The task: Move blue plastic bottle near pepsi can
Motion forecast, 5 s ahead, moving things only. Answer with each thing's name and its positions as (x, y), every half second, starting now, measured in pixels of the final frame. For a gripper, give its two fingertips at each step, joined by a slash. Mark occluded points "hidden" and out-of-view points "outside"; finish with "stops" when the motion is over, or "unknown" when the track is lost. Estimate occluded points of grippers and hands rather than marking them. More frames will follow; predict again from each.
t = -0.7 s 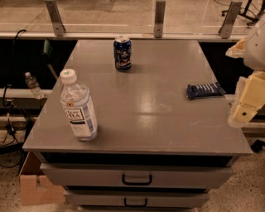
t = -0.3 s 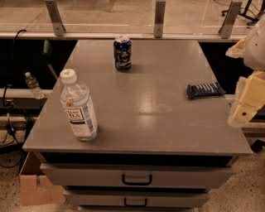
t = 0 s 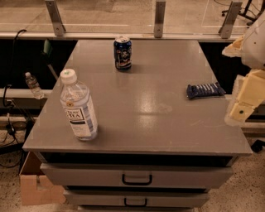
clear plastic tea bottle with white cap: (79, 107) (79, 107) (79, 107) (79, 107) (79, 107) (78, 107) (76, 109) (81, 105) (100, 84) (116, 64) (119, 58)
robot gripper with cream fingers: (229, 122)/(223, 52) (190, 125)/(183, 60) (150, 130)/(144, 68) (123, 135)/(118, 72) (99, 136)/(98, 74) (79, 133)/(83, 77) (63, 121)/(73, 87) (69, 111)/(78, 83) (88, 88)/(99, 62) (105, 68)/(118, 42) (108, 62)/(121, 37)

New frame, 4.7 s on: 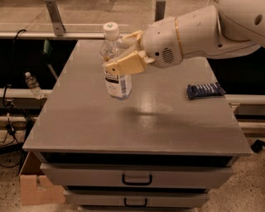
clear plastic tea bottle with white cap: (116, 63) (121, 56) (126, 49) (131, 43) (142, 41) (140, 42) (139, 43) (138, 45) (137, 48) stops
robot gripper with cream fingers: (105, 67)/(118, 41) (110, 59)/(123, 35) (116, 52)/(128, 30) (121, 45)/(133, 25) (132, 43)/(144, 24) (131, 42)/(142, 26) (130, 42)/(141, 27) (129, 44)/(140, 29) (127, 47)/(139, 32) (126, 52)/(139, 31) (131, 56)/(145, 26)

